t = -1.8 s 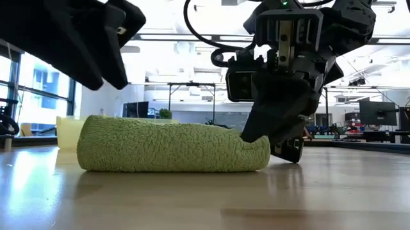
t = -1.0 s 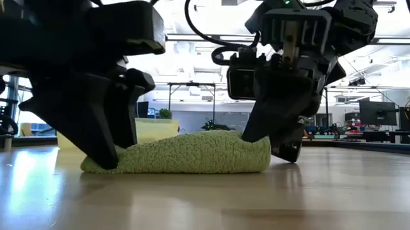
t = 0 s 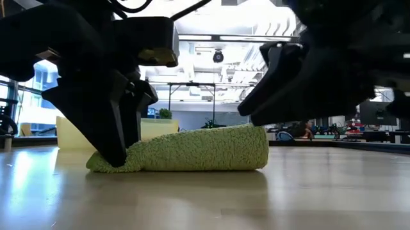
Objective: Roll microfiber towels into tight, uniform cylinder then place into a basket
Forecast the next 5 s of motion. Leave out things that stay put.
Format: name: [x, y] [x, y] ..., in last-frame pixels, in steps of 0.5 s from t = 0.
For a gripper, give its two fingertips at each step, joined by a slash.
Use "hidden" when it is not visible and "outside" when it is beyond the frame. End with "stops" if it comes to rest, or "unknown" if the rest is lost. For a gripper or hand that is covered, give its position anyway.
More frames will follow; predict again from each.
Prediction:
green microfiber towel: [182, 151] [178, 152] [174, 152] [171, 149] [169, 143] [180, 150] [181, 142] [186, 144] [184, 145] [181, 146] [181, 146]
left gripper: [119, 164]/[134, 157] [113, 151]/[127, 149] [107, 139]/[121, 140] [110, 117]/[127, 118] [111, 111]/[136, 105] [129, 164]/[141, 157] [130, 164]/[140, 157] [138, 164]/[146, 157] [132, 155]/[140, 147] [122, 144]/[131, 135] [122, 128]/[131, 122]
right gripper: [255, 122]/[242, 111] [248, 139]/[240, 129] [241, 156]/[238, 146] [234, 151]/[239, 149] [227, 132]/[241, 142] [229, 135]/[242, 144] [244, 106]/[241, 96] [245, 105]/[234, 97] [241, 130]/[235, 121] [236, 161]/[238, 151] [236, 161]/[238, 151]

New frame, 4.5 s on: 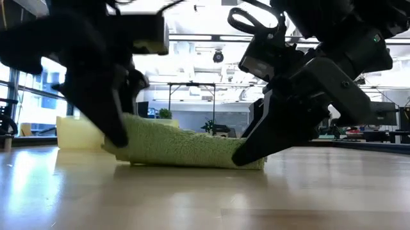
left gripper: [122, 144]/[131, 135] [122, 128]/[131, 122] [132, 124]/[139, 119] [157, 139]/[162, 133] [182, 154]/[184, 147] [197, 163]/[198, 155] [197, 163]/[198, 155] [196, 164]/[196, 156] [192, 164]/[192, 156] [188, 162]/[188, 155] [184, 161]/[184, 153]
right gripper: [236, 161]/[238, 151] [236, 161]/[238, 151] [235, 161]/[238, 151] [235, 161]/[238, 151] [235, 161]/[238, 151] [234, 161]/[237, 150] [232, 160]/[235, 149] [230, 158]/[234, 148] [229, 157]/[232, 147] stops

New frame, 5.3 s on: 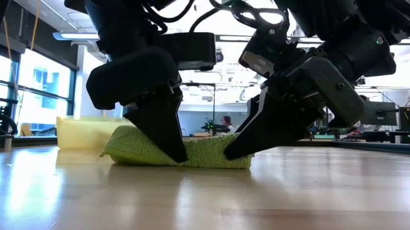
green microfiber towel: [175, 148] [170, 148] [167, 146] [169, 116] [153, 119] [137, 123] [128, 126] [126, 129] stops
left gripper: [182, 160]/[181, 153] [176, 159]/[176, 152] [171, 157]/[172, 150] [171, 121]/[171, 116] [154, 126]/[157, 122] [137, 130]/[142, 127] [128, 133]/[135, 131] [126, 135]/[133, 132] [130, 101]/[133, 98] [111, 41]/[115, 38] [93, 8]/[95, 4]
right gripper: [227, 155]/[231, 145] [225, 153]/[229, 143] [247, 142]/[246, 134] [293, 54]/[292, 48] [304, 44]/[305, 39] [315, 35]/[317, 29] [320, 31]/[322, 26] [320, 31]/[322, 26] [328, 35]/[331, 29] [328, 35]/[330, 30] [319, 69]/[320, 62]

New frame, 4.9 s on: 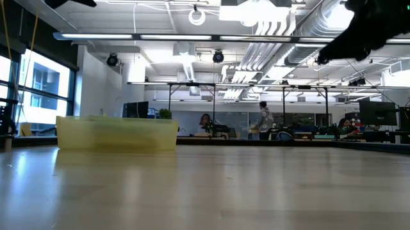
left gripper: [92, 6]/[94, 3] [96, 19]/[97, 6] [126, 37]/[127, 24] [138, 55]/[140, 50] [119, 77]/[120, 74] [115, 70]/[116, 66] [106, 56]/[111, 49] [99, 52]/[106, 45] [91, 52]/[99, 46] [85, 54]/[94, 47] [83, 55]/[91, 48]
right gripper: [319, 63]/[320, 55] [320, 96]/[320, 91] [326, 105]/[325, 102] [327, 107]/[327, 103] [327, 107]/[327, 103] [327, 107]/[327, 103] [327, 107]/[327, 103] [326, 94]/[326, 91] [321, 71]/[322, 67] [317, 68]/[317, 61] [321, 72]/[320, 63]

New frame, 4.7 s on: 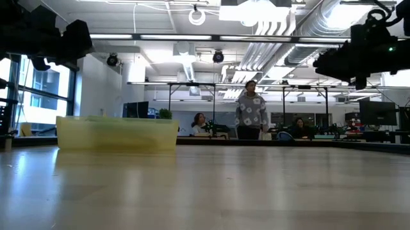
right gripper: [316, 71]/[315, 64] [324, 72]/[324, 63] [332, 74]/[333, 62] [338, 75]/[341, 61] stops

